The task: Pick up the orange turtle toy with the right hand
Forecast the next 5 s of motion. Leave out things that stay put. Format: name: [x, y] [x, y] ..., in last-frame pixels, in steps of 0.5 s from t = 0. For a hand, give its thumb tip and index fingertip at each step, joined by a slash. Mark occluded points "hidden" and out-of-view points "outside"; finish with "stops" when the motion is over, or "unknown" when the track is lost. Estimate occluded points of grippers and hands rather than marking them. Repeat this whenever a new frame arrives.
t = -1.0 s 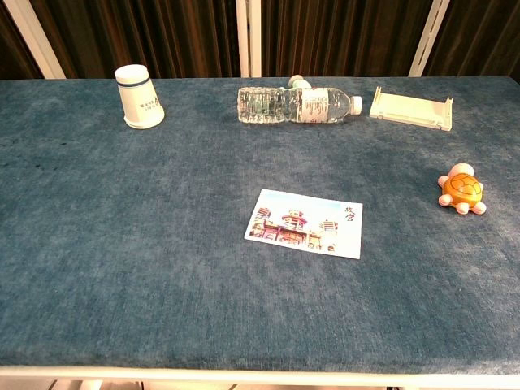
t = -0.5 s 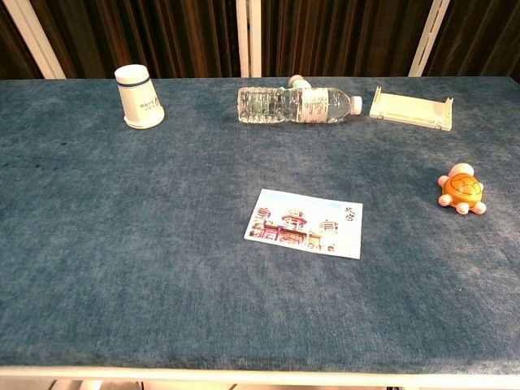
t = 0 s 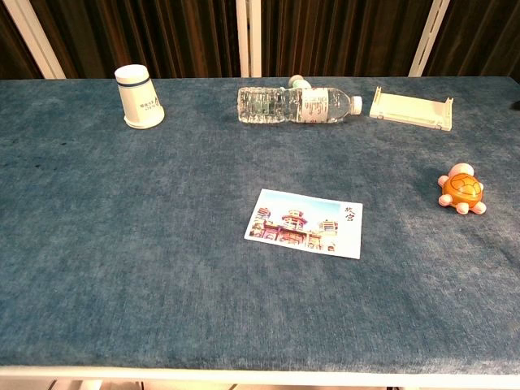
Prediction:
orange turtle toy: [461, 189] [461, 189] [460, 197] [472, 188] [483, 193] [488, 201] [484, 184] [480, 189] [473, 190] [466, 184] [453, 184]
right robot hand: outside [483, 199]/[440, 151] [474, 201]/[457, 181] [486, 193]/[470, 172] [507, 197]/[458, 126] [500, 206]/[483, 185] [493, 188]/[482, 169] [495, 197]/[470, 154] [494, 203]/[455, 137] [479, 192]/[462, 158] [485, 191]/[463, 123]

